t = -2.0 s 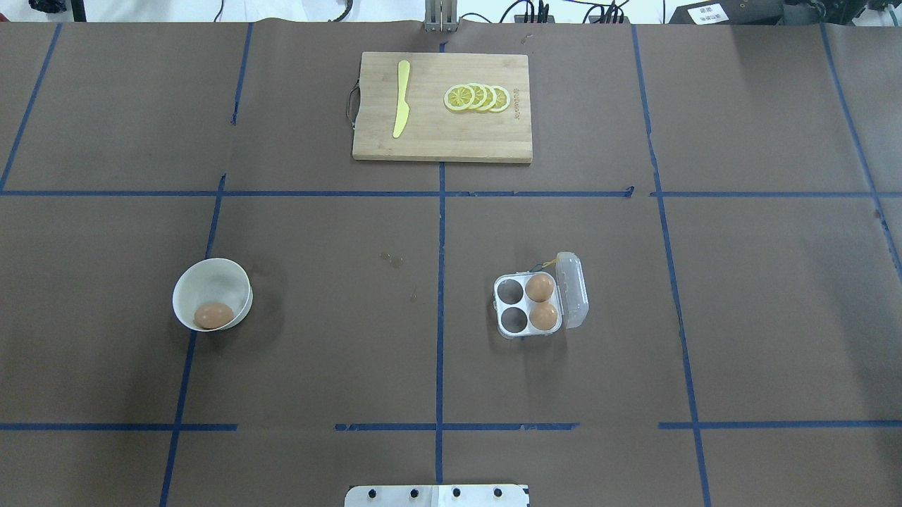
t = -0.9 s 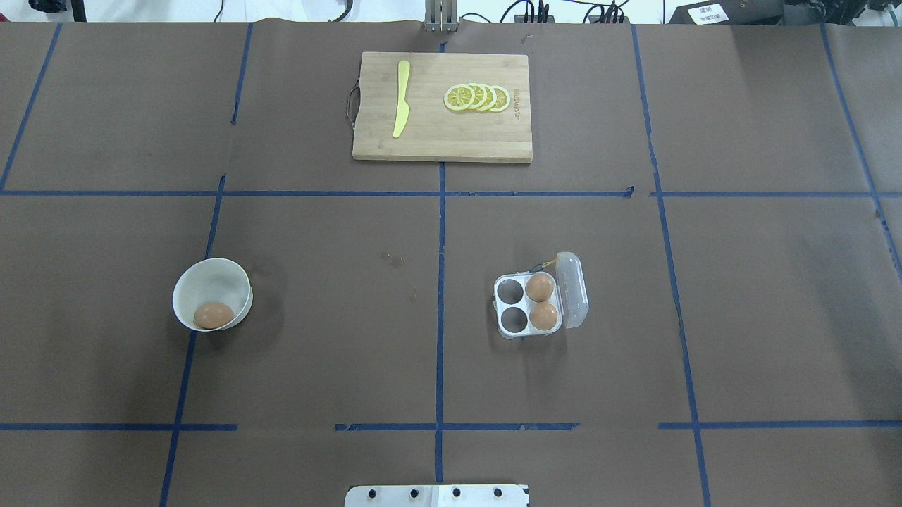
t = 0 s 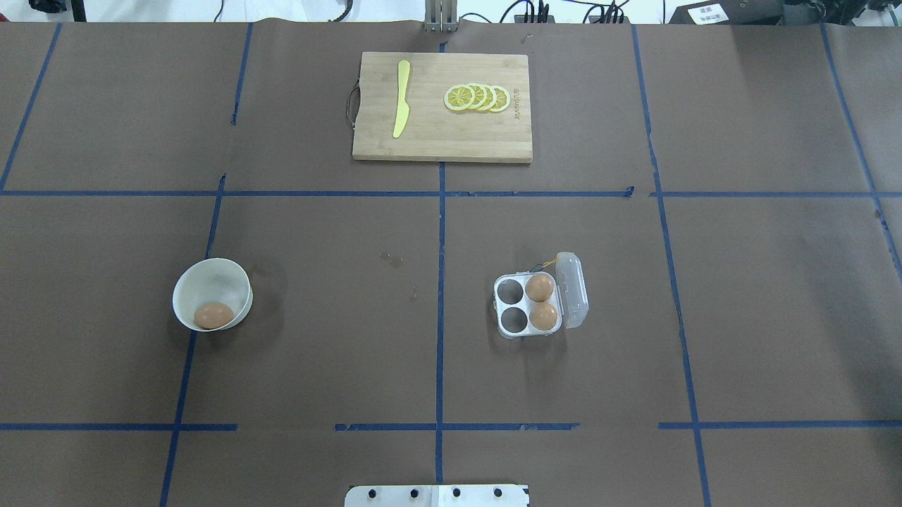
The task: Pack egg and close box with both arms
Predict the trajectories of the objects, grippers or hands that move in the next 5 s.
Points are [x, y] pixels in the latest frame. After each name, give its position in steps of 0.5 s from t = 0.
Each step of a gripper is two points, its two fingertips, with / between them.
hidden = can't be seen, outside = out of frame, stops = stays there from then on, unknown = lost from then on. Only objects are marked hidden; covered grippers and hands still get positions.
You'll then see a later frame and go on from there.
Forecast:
robot's left gripper: outside outside [87, 142]/[121, 177] [181, 214]/[212, 252] [194, 239]/[217, 278] [196, 257]/[214, 293] [203, 273]/[220, 308] [204, 277]/[220, 311] [204, 279]/[219, 313] [203, 282]/[219, 315] [202, 282]/[219, 321]

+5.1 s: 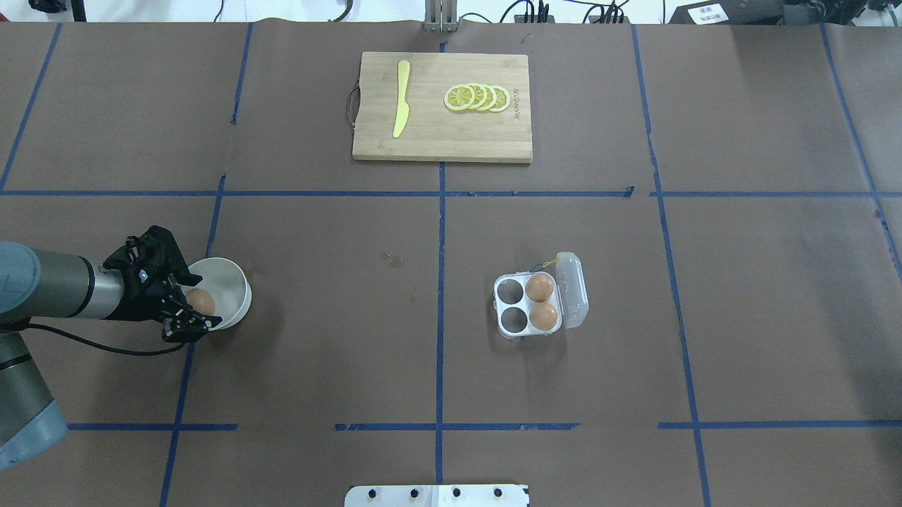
brown egg: [199, 303] [197, 303] [196, 304] [194, 303] [199, 303] [198, 306] [196, 305] [193, 302] [196, 293] [214, 274] [286, 241]
robot's left gripper: [202, 283]/[219, 321] [204, 286]/[221, 324] [211, 291]/[223, 318] [215, 293]/[224, 314] [209, 285]/[225, 320] [203, 287]/[221, 322] [196, 288]/[214, 324] [196, 290]/[213, 324] [201, 288]/[216, 317] [215, 264]/[230, 295] [282, 229]/[302, 258]

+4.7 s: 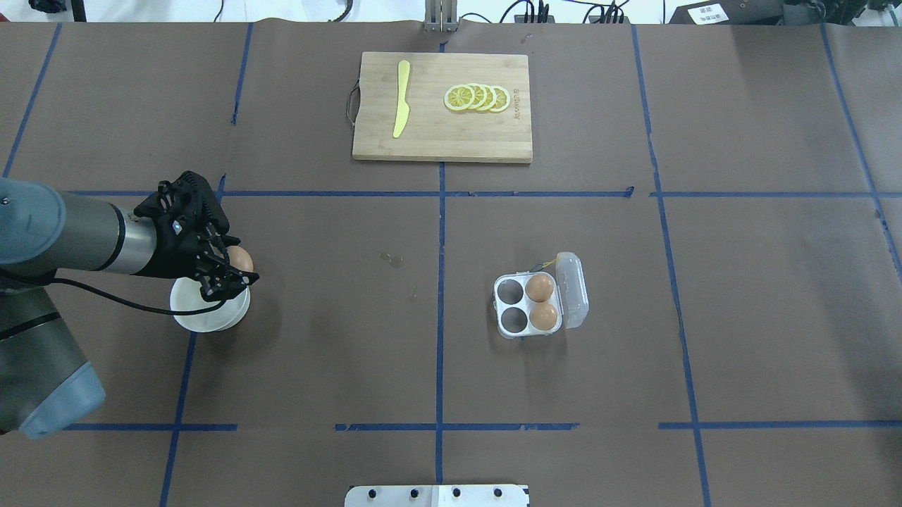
brown egg: [237, 261] [324, 234] [413, 259] [481, 292] [521, 306] [520, 303] [515, 303] [514, 307] [518, 309] stops
robot's left gripper: [240, 247]/[256, 278] [319, 219]/[344, 243] [410, 255]/[442, 263] [478, 299]/[512, 300] [509, 303]/[543, 301] [507, 297]/[540, 295] [497, 301]/[530, 299] [502, 303]/[536, 301] [509, 303]/[542, 301] stops

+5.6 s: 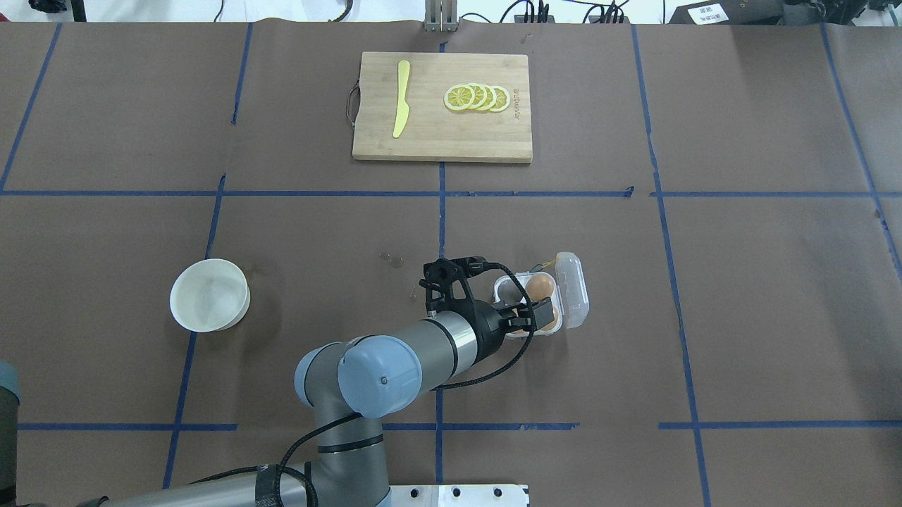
robot's left gripper: [508, 307]/[549, 305] [509, 302]/[556, 301] [450, 279]/[498, 288] [346, 212]/[396, 229] [161, 132]/[209, 164] outside outside outside outside stops
robot's right gripper: outside outside outside outside outside outside [802, 233]/[856, 237] [696, 290]/[749, 293] [584, 281]/[638, 284] [520, 270]/[576, 274] [556, 226]/[614, 228]

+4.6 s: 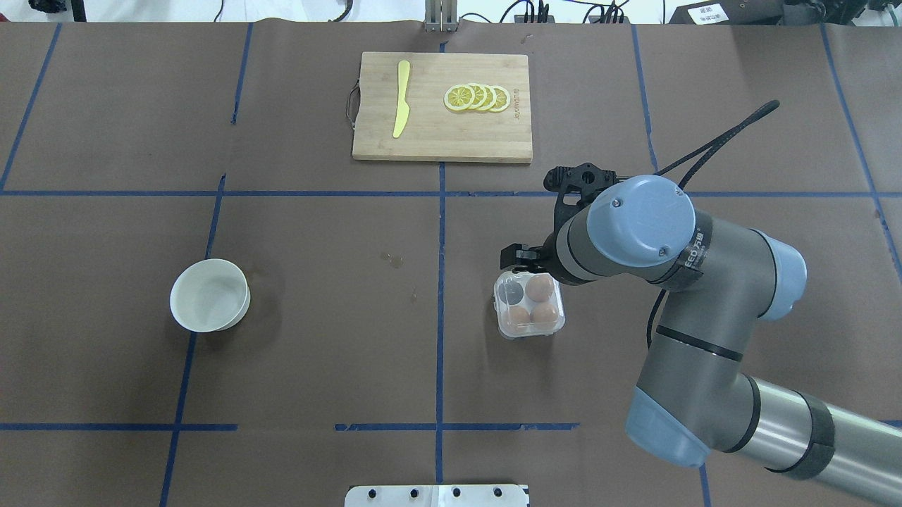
robot's right gripper: [519, 267]/[575, 271] [568, 217]/[627, 217] [736, 156]/[795, 141] outside outside outside outside outside stops

